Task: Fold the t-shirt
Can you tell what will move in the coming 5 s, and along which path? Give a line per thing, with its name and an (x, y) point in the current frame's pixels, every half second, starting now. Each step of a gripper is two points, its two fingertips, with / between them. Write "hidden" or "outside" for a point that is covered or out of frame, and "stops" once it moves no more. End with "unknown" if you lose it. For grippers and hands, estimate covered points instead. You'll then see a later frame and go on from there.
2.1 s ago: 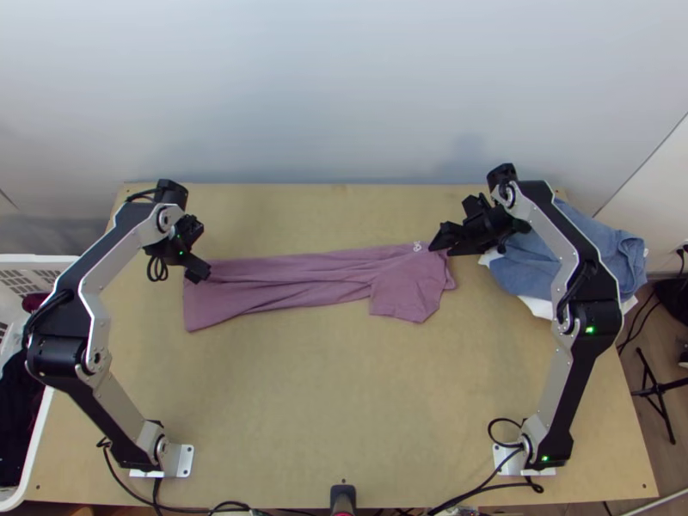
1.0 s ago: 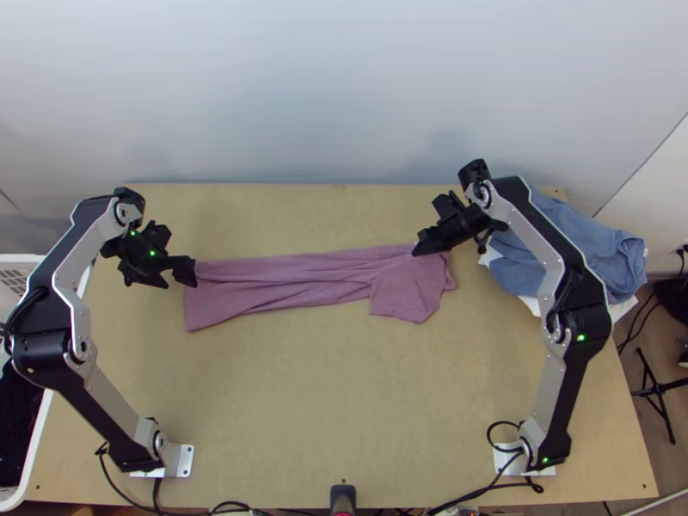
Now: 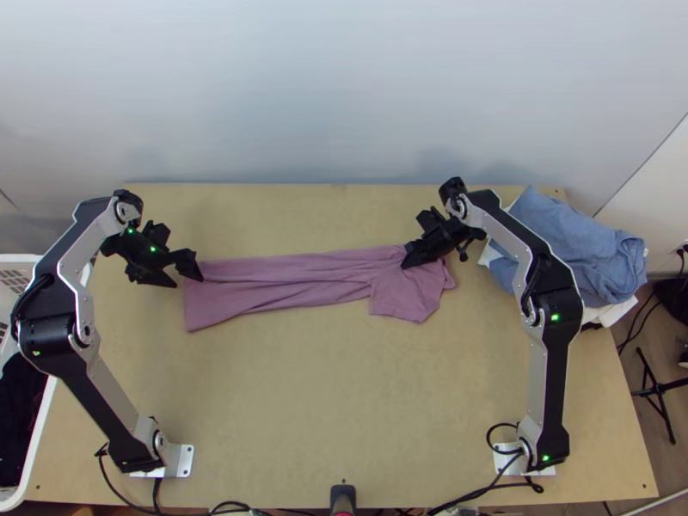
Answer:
mauve t-shirt: (321, 283) (321, 283) (321, 283) (323, 283) (322, 282) (299, 285) (314, 283) (341, 282) (354, 281) stops
robot's left gripper: (176, 288)/(203, 282) (181, 292)/(208, 285) (191, 294)/(216, 286) (205, 295)/(221, 289) (215, 285)/(215, 285) (188, 291)/(189, 290) (195, 279)/(195, 279) (297, 274)/(298, 274) (363, 263)/(364, 263) (370, 260)/(395, 259) (316, 259)/(339, 260)
robot's right gripper: (400, 268)/(400, 268) (401, 267)/(401, 267) (400, 268)/(400, 268) (399, 269)/(399, 269) (397, 268)/(397, 268) (402, 264)/(402, 264) (418, 258)/(418, 258) (439, 275)/(439, 275) (451, 295)/(451, 295) (456, 298)/(456, 298) (447, 295)/(447, 295)

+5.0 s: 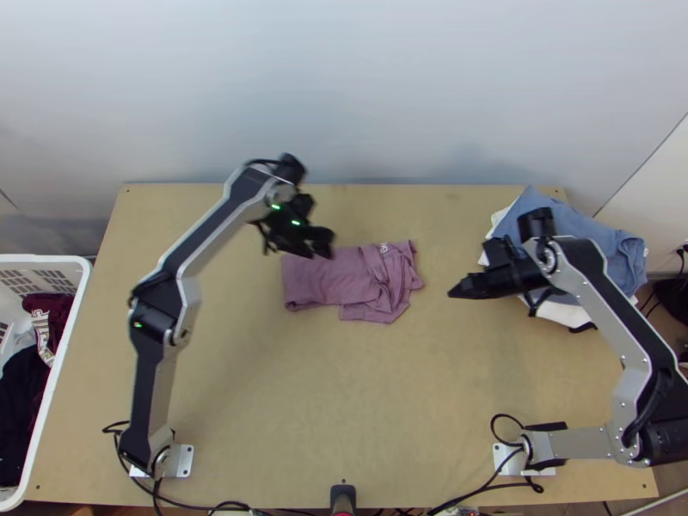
mauve t-shirt: (354, 282) (354, 282) (354, 282) (354, 281) (355, 281) (355, 281) (355, 281) (352, 280) (347, 278) (394, 238) (461, 196)
robot's left gripper: (316, 259)/(339, 260) (308, 266)/(308, 266) (312, 287)/(312, 287) (311, 289)/(311, 289) (311, 291)/(311, 291) (296, 274)/(325, 283) (272, 270)/(303, 279) (268, 282)/(299, 291) (264, 292)/(295, 303) (261, 290)/(292, 301) (254, 290)/(284, 301)
robot's right gripper: (447, 295)/(447, 295) (396, 282)/(396, 282) (358, 276)/(358, 276) (380, 263)/(380, 263) (420, 258)/(431, 254) (401, 264)/(425, 263) (393, 264)/(413, 266) (379, 273)/(397, 277) (378, 272)/(381, 273) (385, 236)/(386, 236) (457, 175)/(459, 176)

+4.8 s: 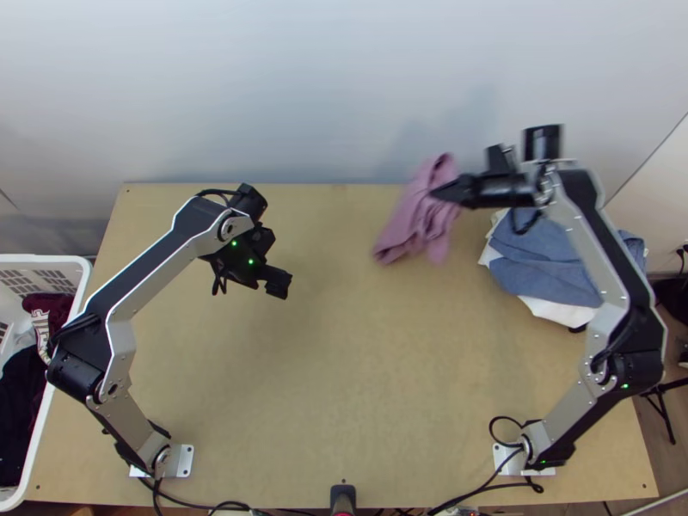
mauve t-shirt: (423, 214) (505, 187) (549, 194) (560, 211) (564, 223) (568, 235) (570, 242) (568, 242) (568, 242) (562, 241) (555, 242)
robot's left gripper: (257, 289)/(287, 300) (250, 294)/(280, 304) (246, 295)/(275, 306) (247, 296)/(276, 307) (251, 298)/(279, 310) (254, 298)/(283, 310) (255, 299)/(284, 311) (260, 299)/(288, 313) (257, 302)/(286, 315) (249, 307)/(279, 321) (246, 308)/(276, 323)
robot's right gripper: (418, 200)/(420, 201) (514, 155)/(515, 157) (566, 163)/(567, 166) (591, 202)/(592, 204) (608, 245)/(609, 248) (609, 264)/(610, 267) (609, 261)/(614, 279) (636, 254)/(643, 276) (636, 215)/(638, 217) (567, 217)/(567, 217) (547, 235)/(548, 236)

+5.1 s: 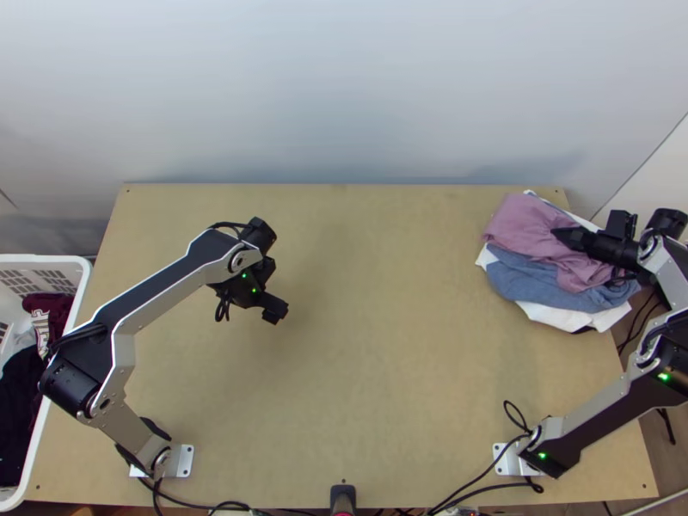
mauve t-shirt: (554, 242) (563, 245) (566, 246) stops
robot's left gripper: (246, 308)/(276, 323) (247, 307)/(277, 322) (246, 308)/(276, 323) (246, 309)/(276, 324) (245, 315)/(275, 330) (220, 295)/(254, 308) (186, 296)/(224, 307) (157, 310)/(198, 319) (145, 312)/(187, 318) (137, 313)/(181, 316) (138, 315)/(182, 317)
robot's right gripper: (547, 237)/(552, 238) (557, 230)/(574, 242) (560, 222)/(577, 232) (576, 212)/(599, 223) (578, 224)/(602, 236) (568, 264)/(611, 267) (552, 296)/(601, 299) (532, 299)/(582, 296) (515, 310)/(563, 305) (505, 317)/(551, 310) (507, 318)/(553, 309)

